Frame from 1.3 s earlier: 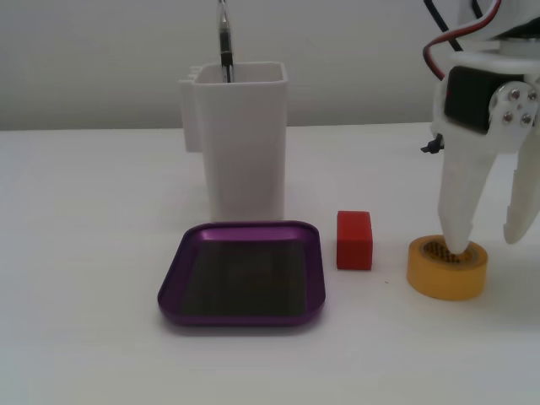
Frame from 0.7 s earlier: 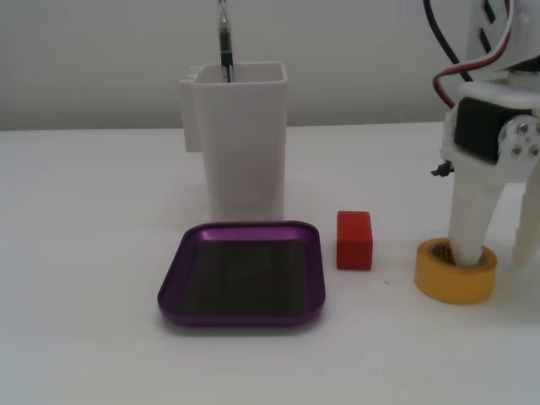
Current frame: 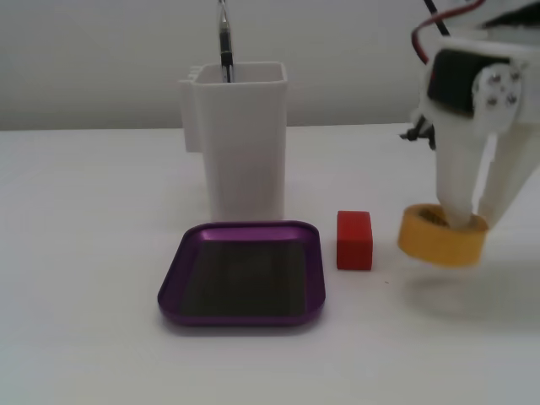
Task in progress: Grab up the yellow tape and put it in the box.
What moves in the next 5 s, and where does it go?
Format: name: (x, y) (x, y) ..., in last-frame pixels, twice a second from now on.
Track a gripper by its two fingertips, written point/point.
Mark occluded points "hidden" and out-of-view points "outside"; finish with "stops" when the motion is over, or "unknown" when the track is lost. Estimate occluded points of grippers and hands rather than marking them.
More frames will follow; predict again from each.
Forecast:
yellow tape roll: (442, 235) (370, 243) (297, 251) (224, 258) (233, 269) (242, 279) stops
white robot gripper: (460, 235)/(486, 228) (388, 242)/(413, 238) (315, 250)/(340, 248) (243, 257)/(267, 258) outside outside outside (460, 182)/(510, 210) (467, 193)/(506, 216) (476, 206)/(501, 223) (485, 219)/(495, 230)

